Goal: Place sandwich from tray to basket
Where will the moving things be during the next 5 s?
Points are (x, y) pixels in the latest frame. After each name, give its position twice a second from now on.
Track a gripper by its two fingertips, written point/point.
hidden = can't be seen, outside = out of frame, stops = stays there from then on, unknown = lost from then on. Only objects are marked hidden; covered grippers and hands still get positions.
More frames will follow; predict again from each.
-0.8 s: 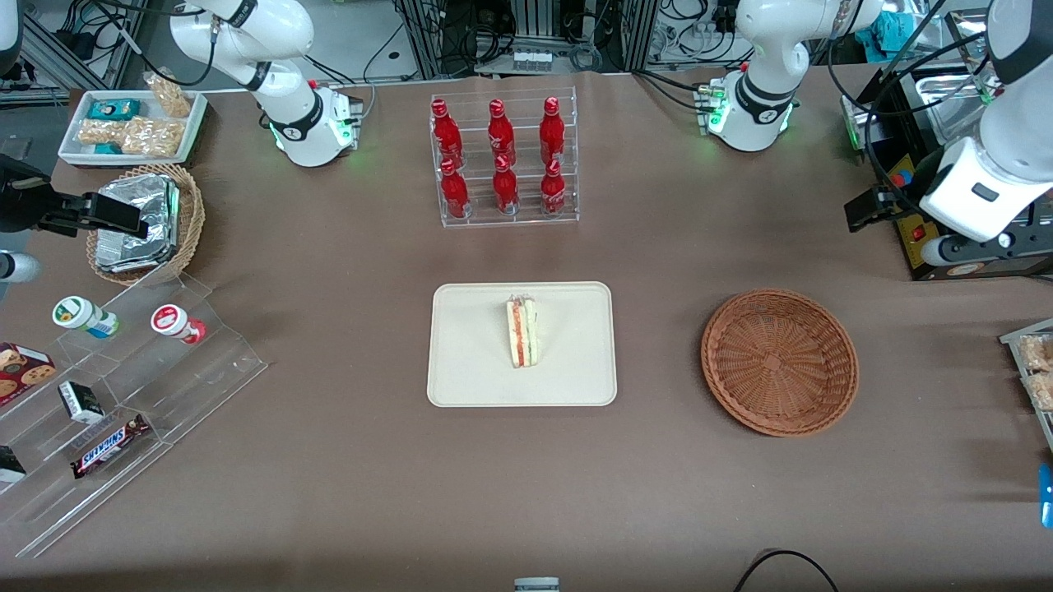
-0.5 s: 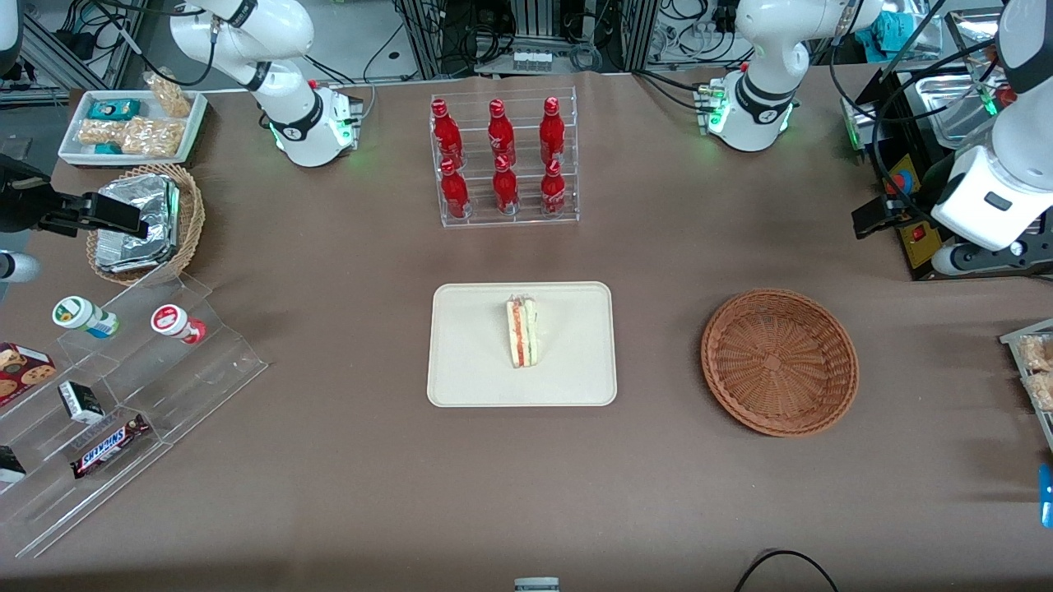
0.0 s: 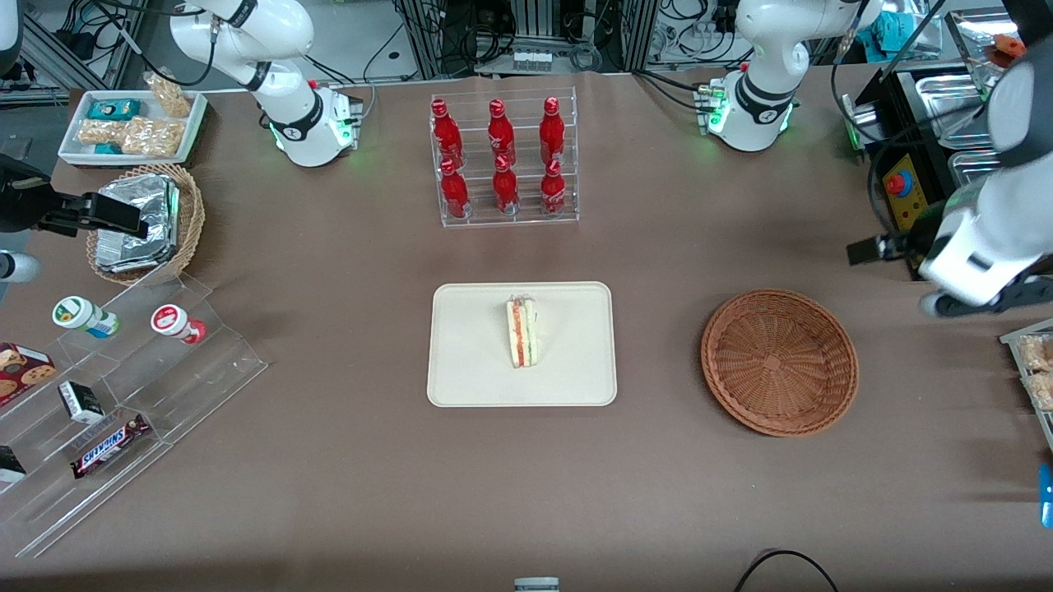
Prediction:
triangular sandwich: (522, 332) (522, 332) (522, 332) (522, 332) (522, 332) (522, 332) (522, 332) (522, 332) (618, 341) (715, 350) (766, 349)
gripper: (853, 258)/(915, 247) (781, 320)/(833, 308) (672, 345)/(720, 328) (569, 326)/(615, 312) (517, 323)/(562, 313) (502, 320)/(546, 313) (499, 322)/(541, 315) (513, 325)/(530, 320) (580, 351)/(587, 347) (732, 350)/(738, 344) (769, 345)/(774, 340)

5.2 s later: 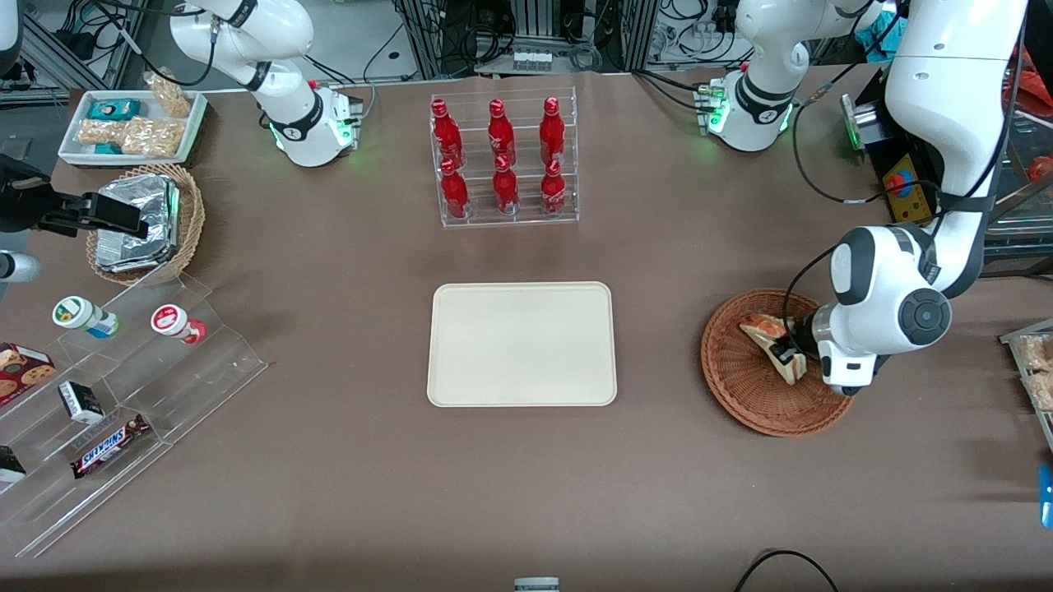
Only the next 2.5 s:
gripper: (775, 342)/(779, 337) (774, 349)/(792, 329) (771, 355)/(801, 324) (806, 282)/(852, 254) (849, 192)/(910, 173) (884, 166)/(956, 155)

